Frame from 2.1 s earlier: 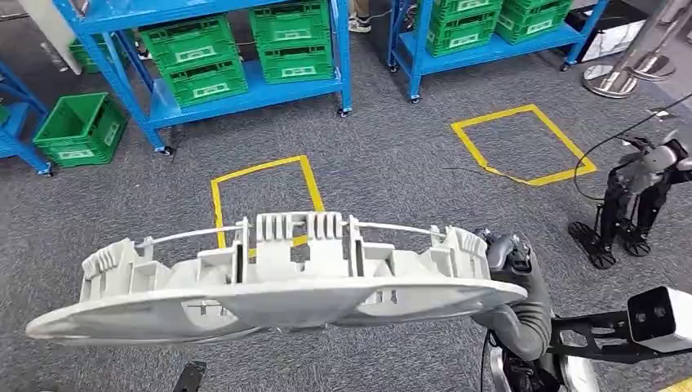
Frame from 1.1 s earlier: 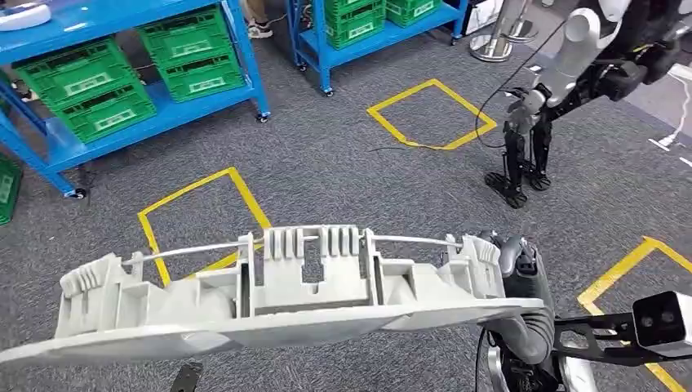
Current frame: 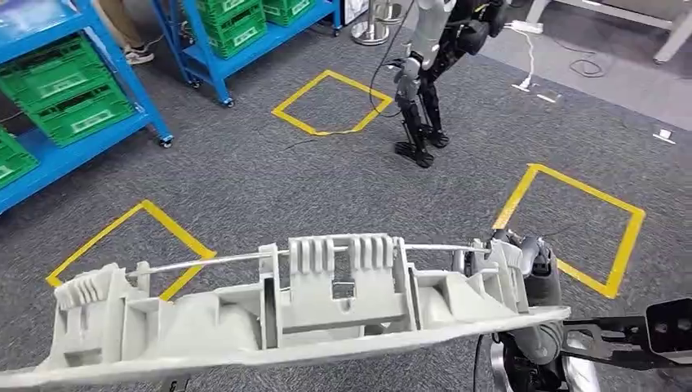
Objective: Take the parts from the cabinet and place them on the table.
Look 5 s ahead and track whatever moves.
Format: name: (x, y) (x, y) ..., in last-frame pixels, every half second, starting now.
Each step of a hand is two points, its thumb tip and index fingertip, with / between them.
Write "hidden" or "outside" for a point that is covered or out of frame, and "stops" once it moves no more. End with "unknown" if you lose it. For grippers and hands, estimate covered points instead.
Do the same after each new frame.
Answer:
gray plastic hubcap: (281, 323) (293, 330) (306, 338) (337, 363) (316, 324) (296, 284) (265, 324) (245, 348) (242, 345) (261, 333) (285, 315)
right robot hand: (492, 313)/(476, 257) (498, 315)/(481, 260) (507, 319)/(488, 265) (523, 340)/(505, 284) (501, 332)/(497, 276) (479, 325)/(490, 267) (477, 327)/(469, 267) (474, 325)/(455, 265) (469, 316)/(451, 259) (475, 308)/(459, 253) (485, 307)/(473, 251)

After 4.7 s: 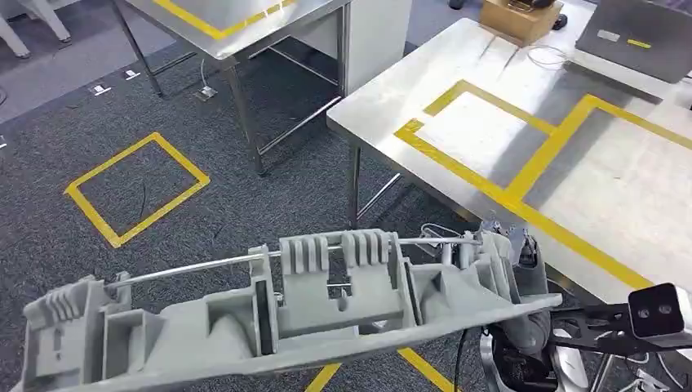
gray plastic hubcap: (276, 325) (290, 308) (305, 290) (312, 281) (317, 278) (317, 278) (317, 280) (316, 277) (311, 293) (305, 322) (317, 323)
right robot hand: (480, 305)/(465, 251) (488, 307)/(479, 251) (496, 309)/(492, 251) (498, 310)/(498, 249) (498, 310)/(499, 249) (499, 310)/(500, 250) (501, 313)/(502, 251) (502, 314)/(503, 252) (507, 317)/(500, 257) (511, 325)/(494, 266) (508, 319)/(488, 263)

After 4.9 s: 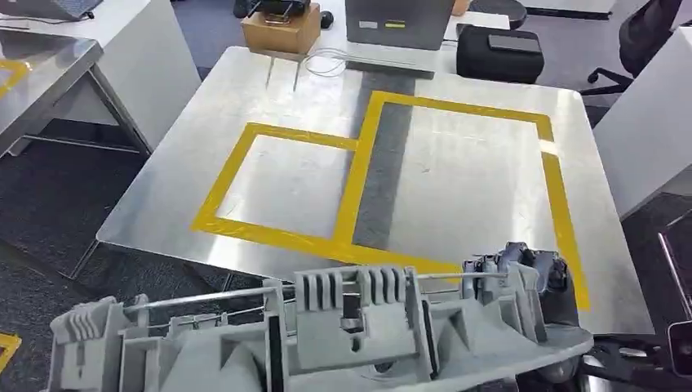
gray plastic hubcap: (301, 344) (382, 237) (436, 176) (439, 174) (448, 174) (459, 177) (466, 178) (455, 173) (450, 160) (448, 144) (443, 120)
right robot hand: (510, 334)/(487, 274) (496, 261)/(492, 218) (474, 204)/(477, 175) (454, 203)/(449, 176) (456, 218)/(451, 196) (447, 228)/(452, 192) (425, 237)/(445, 170) (499, 230)/(595, 146) (556, 252)/(660, 197) (584, 285)/(665, 262) (547, 316)/(576, 303)

